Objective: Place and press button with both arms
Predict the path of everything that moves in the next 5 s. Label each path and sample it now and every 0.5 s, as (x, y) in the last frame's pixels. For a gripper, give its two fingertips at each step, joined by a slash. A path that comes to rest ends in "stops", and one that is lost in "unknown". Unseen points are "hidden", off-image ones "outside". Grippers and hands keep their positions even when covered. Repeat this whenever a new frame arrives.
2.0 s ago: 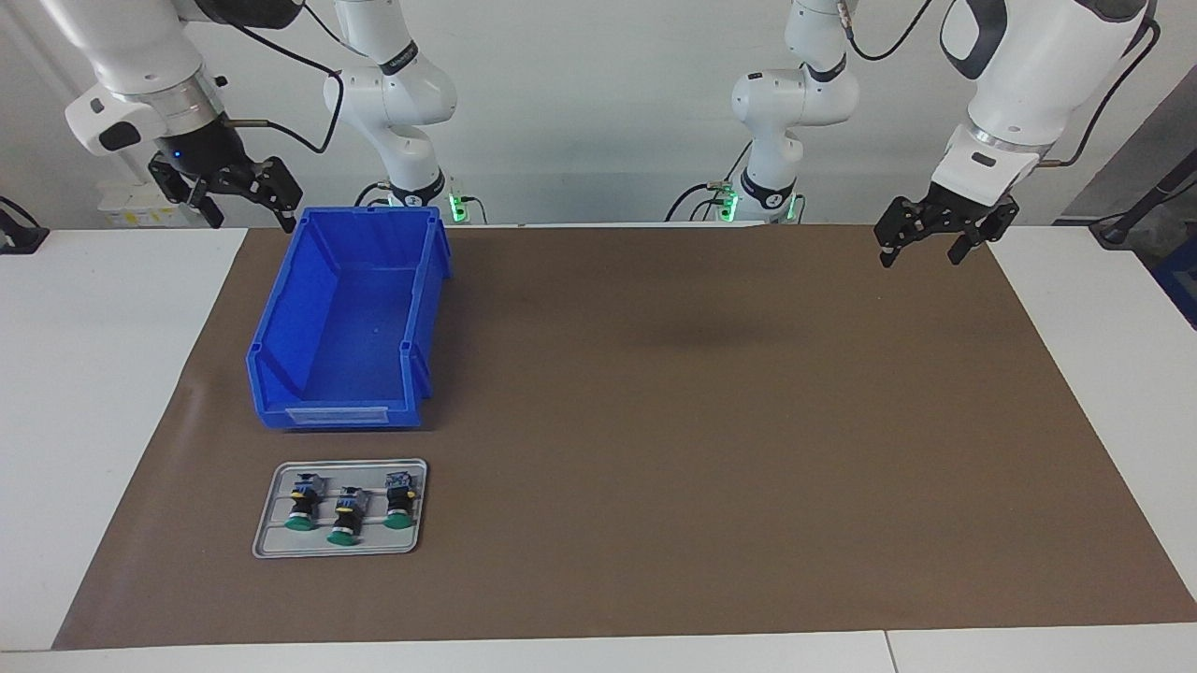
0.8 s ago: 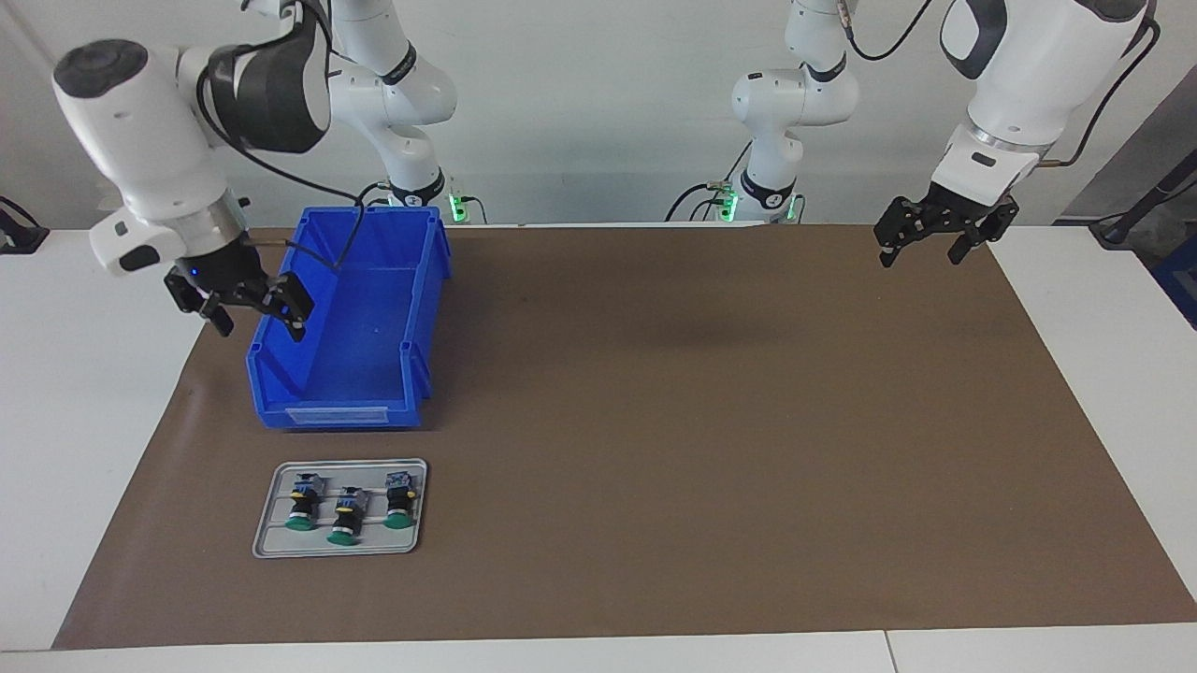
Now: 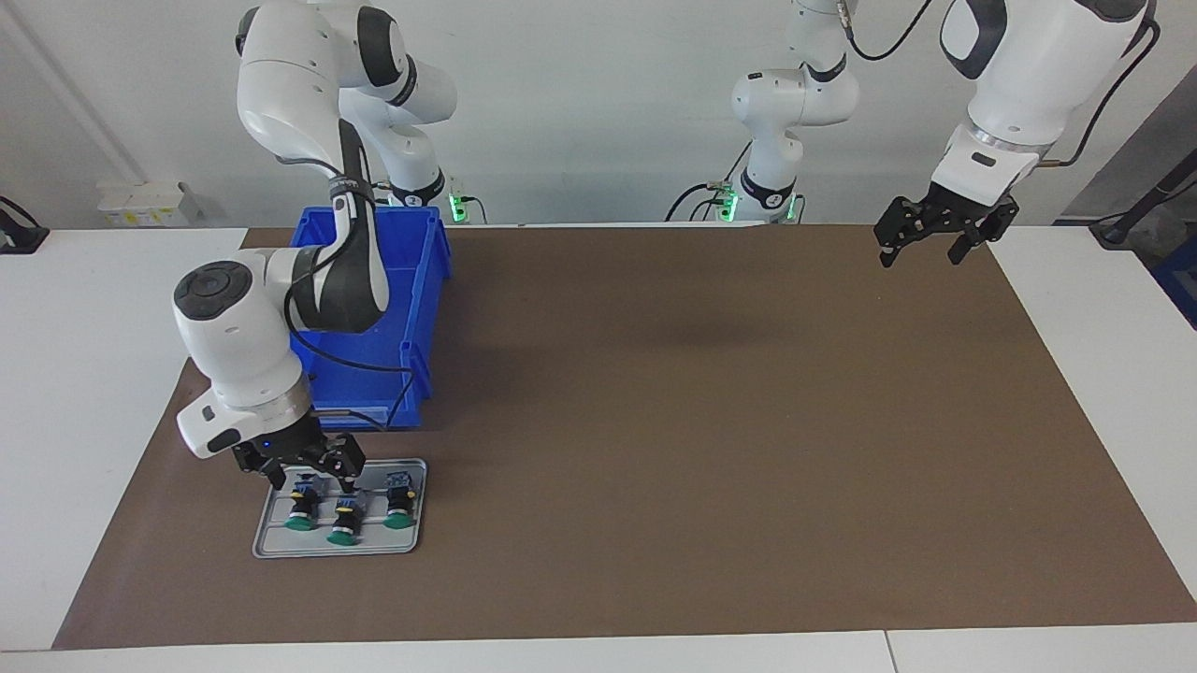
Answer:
green push button: (346, 516) (346, 516) (346, 516) (345, 516) (326, 493) (351, 433) (523, 373) (624, 342) (635, 369) (632, 381) (635, 384)
robot's right gripper: (287, 491)/(350, 494) (314, 500)/(371, 501) (320, 506)/(370, 507) (332, 512)/(365, 512) (329, 488)/(349, 492) (364, 413)/(375, 429) (539, 365)/(542, 382) (643, 339)/(647, 352) (640, 366)/(644, 379) (634, 381)/(638, 394) (638, 379)/(642, 393)

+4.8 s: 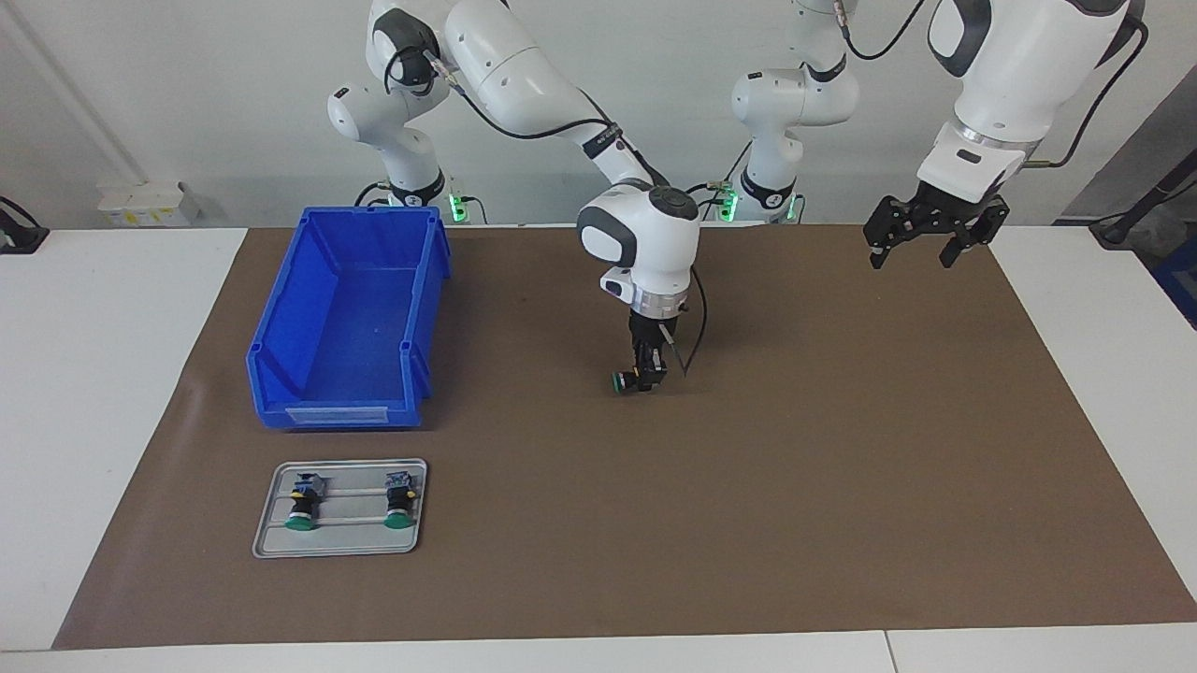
robot's left gripper: (880, 262)/(946, 260) (863, 269)/(930, 270) (800, 291)/(866, 306) (696, 320)/(746, 352) (651, 333)/(678, 372) (614, 355)/(631, 393) (601, 339)/(616, 376) (597, 356)/(607, 383) (603, 361)/(611, 388) (605, 368)/(613, 394) (608, 372)/(616, 398)
robot's right gripper: (639, 378)/(643, 391) (622, 369)/(632, 400) (552, 362)/(571, 398) (411, 332)/(453, 364) (266, 301)/(324, 314) (212, 241)/(280, 254) (233, 234)/(300, 246) stops

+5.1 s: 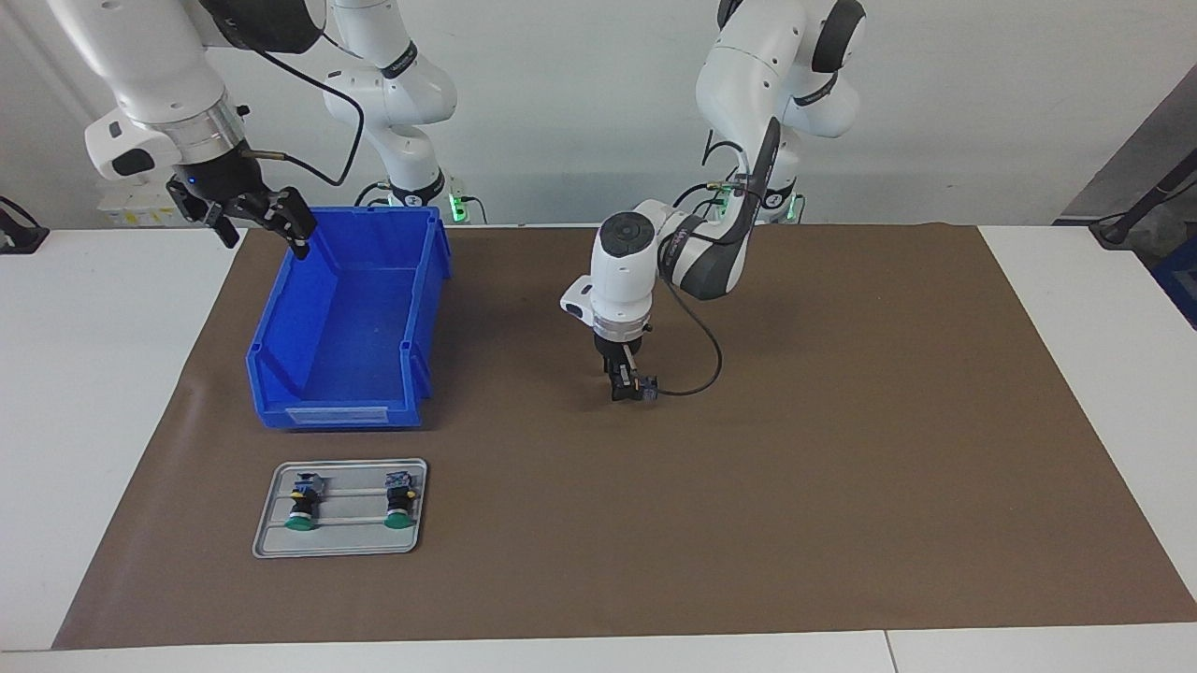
green push button: (632, 389) (632, 388) (632, 387) (633, 389) (658, 398) (686, 412) (708, 411) (709, 399) (701, 383) (691, 374) (681, 376)
robot's left gripper: (608, 373)/(617, 399) (609, 377)/(616, 402) (609, 381)/(614, 398) (613, 385)/(618, 402) (632, 391)/(640, 410) (674, 404)/(682, 426) (693, 397)/(699, 419) (694, 381)/(699, 403) (686, 367)/(692, 388) (677, 358)/(683, 380) (668, 359)/(674, 381)

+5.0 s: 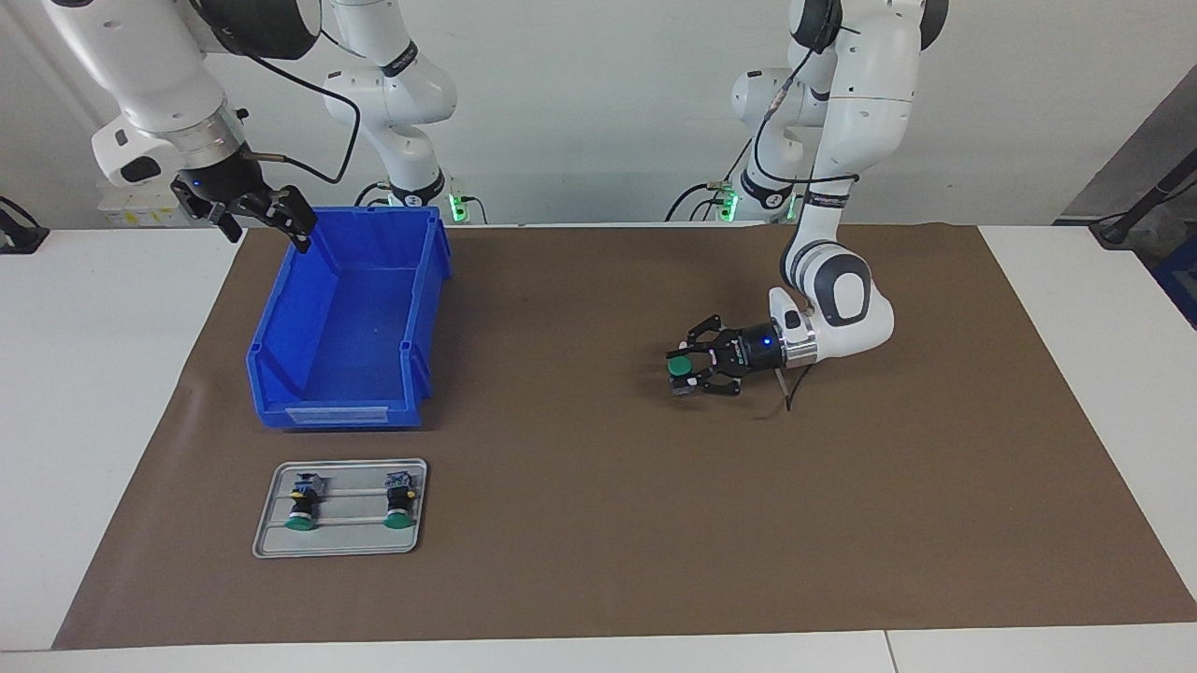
robot's left gripper: (668, 359)/(674, 381) (656, 359)/(661, 380) (653, 363)/(658, 384) (653, 363)/(658, 384) (655, 356)/(663, 389) (665, 350)/(678, 399) (694, 350)/(704, 406) (707, 337)/(717, 390) (720, 320)/(742, 365) (712, 311)/(740, 335) (694, 315)/(721, 326)

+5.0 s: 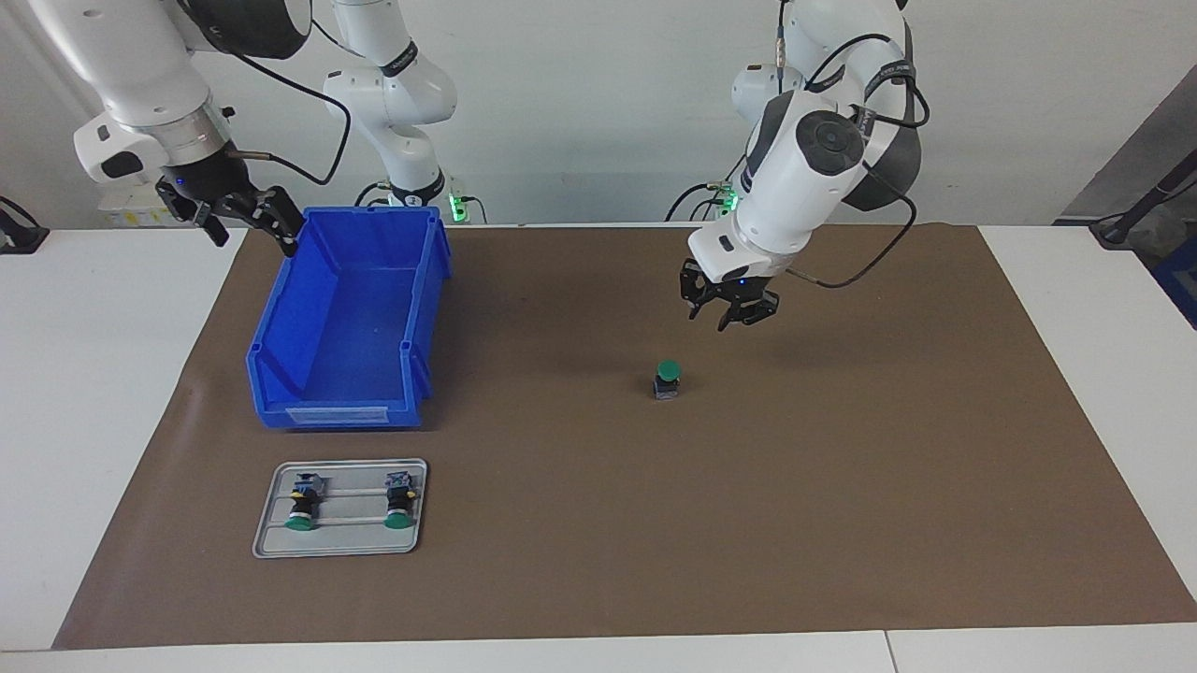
robot's left gripper: (694, 315)/(721, 326) (686, 325)/(690, 326) (670, 328)/(671, 328) (671, 348)/(671, 348) (668, 363)/(668, 363) (666, 372)/(666, 372) (666, 374)/(666, 374) (668, 375)/(668, 375) (692, 372)/(692, 372) (763, 366)/(788, 366) (862, 329)/(908, 326)
robot's right gripper: (225, 241)/(289, 251) (227, 242)/(291, 252) (226, 241)/(291, 251) (227, 240)/(292, 251) (221, 238)/(285, 249) (222, 238)/(285, 249) (218, 238)/(282, 249) (224, 239)/(288, 249) (238, 241)/(303, 249) (371, 266)/(436, 272) (547, 319)/(605, 321)

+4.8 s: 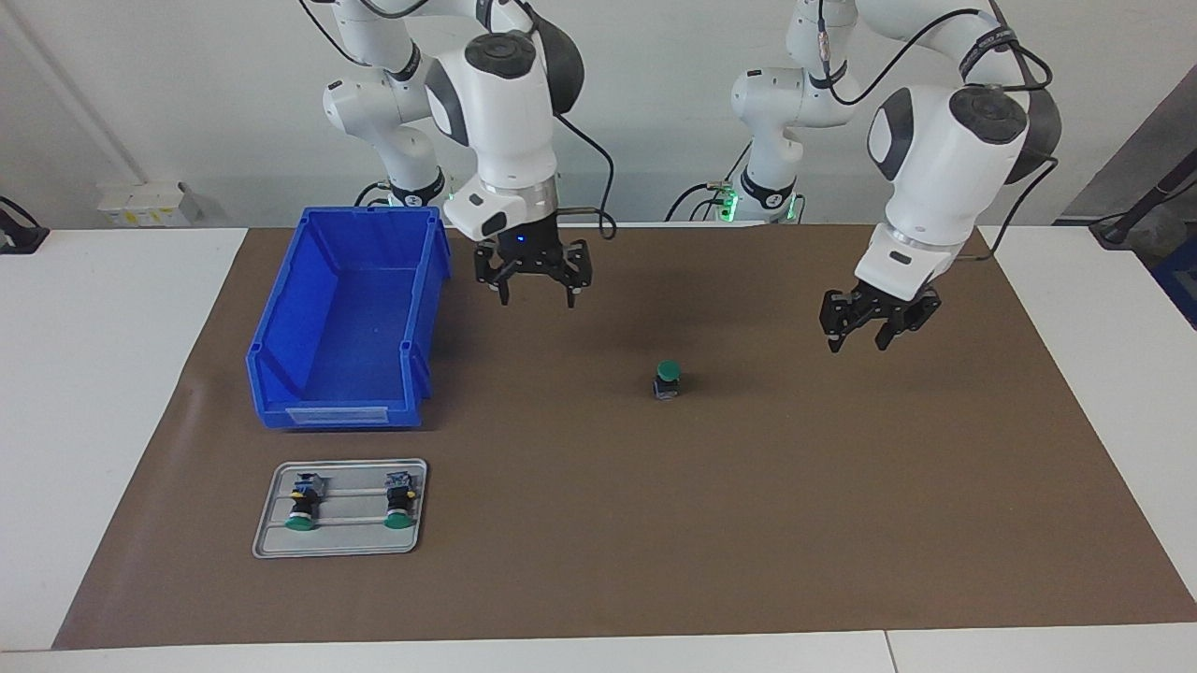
green push button: (668, 380) (668, 380) (668, 380) (668, 380) (667, 380) (663, 380) (586, 366) (416, 357) (356, 356) stops
robot's left gripper: (836, 348)/(877, 345) (882, 278)/(933, 274) (878, 262)/(942, 257) (893, 279)/(955, 272) (907, 264)/(971, 258) stops
robot's right gripper: (507, 302)/(568, 305) (602, 334)/(657, 336) (628, 366)/(680, 368) (641, 377)/(692, 377) (646, 383)/(681, 383) (653, 386)/(673, 386) (580, 373)/(603, 376) (383, 361)/(409, 364) (319, 349)/(343, 350) (338, 362)/(359, 363) (336, 365)/(368, 367)

